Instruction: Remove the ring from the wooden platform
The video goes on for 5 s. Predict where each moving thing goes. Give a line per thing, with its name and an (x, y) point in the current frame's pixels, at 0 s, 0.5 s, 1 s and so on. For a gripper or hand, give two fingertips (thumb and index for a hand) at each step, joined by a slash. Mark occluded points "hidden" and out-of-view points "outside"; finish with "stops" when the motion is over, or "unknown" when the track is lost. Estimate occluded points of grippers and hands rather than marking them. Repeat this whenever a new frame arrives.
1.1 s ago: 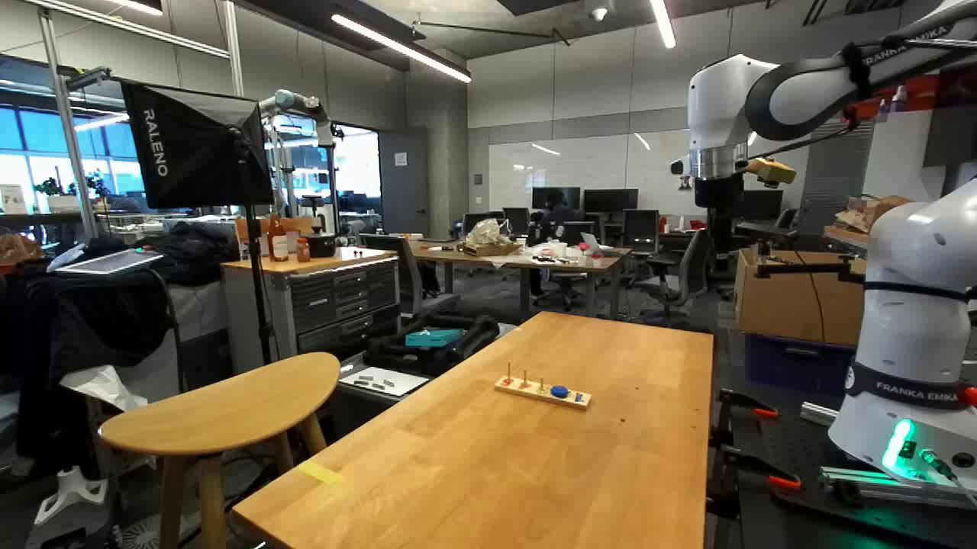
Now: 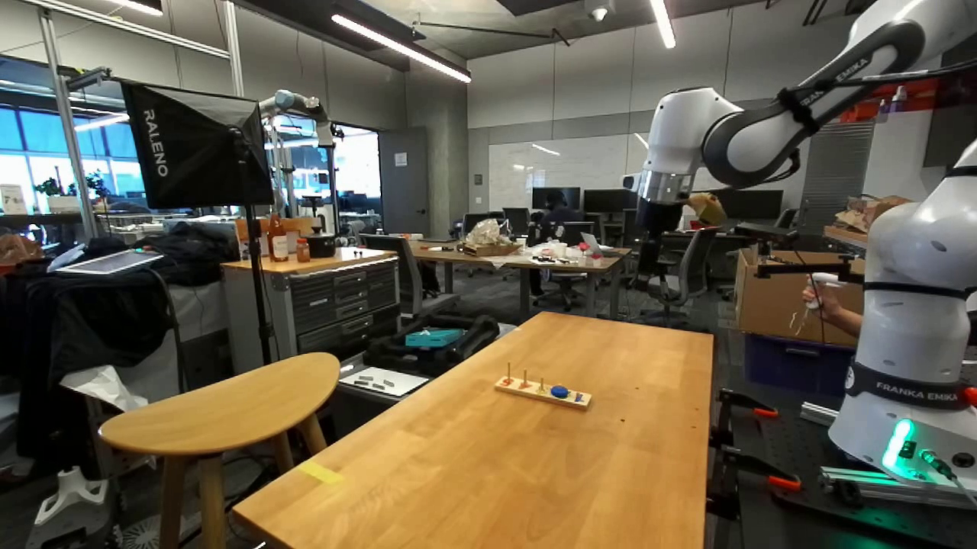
blue ring: (559, 392) (559, 392) (559, 392) (559, 392) (559, 392) (558, 392) (558, 391) (562, 377) (567, 362) (570, 359) (573, 372)
operator's hand: (821, 284)/(804, 291) (783, 301)/(769, 308) (772, 313)/(759, 322) (781, 314)/(767, 324) (794, 319)/(780, 328) (797, 321)/(782, 330) (799, 318)/(785, 328) (802, 328)/(789, 337) (806, 337)/(792, 346) (808, 342)/(794, 351) outside
gripper: (644, 272)/(642, 289) (602, 317)/(593, 333) (564, 356)/(550, 373) (554, 378)/(537, 395) (555, 379)/(538, 395) (561, 382)/(546, 396) (558, 388)/(550, 396) (550, 369)/(542, 376) (562, 341)/(553, 348) (578, 357)/(570, 365) (567, 343)/(551, 356)

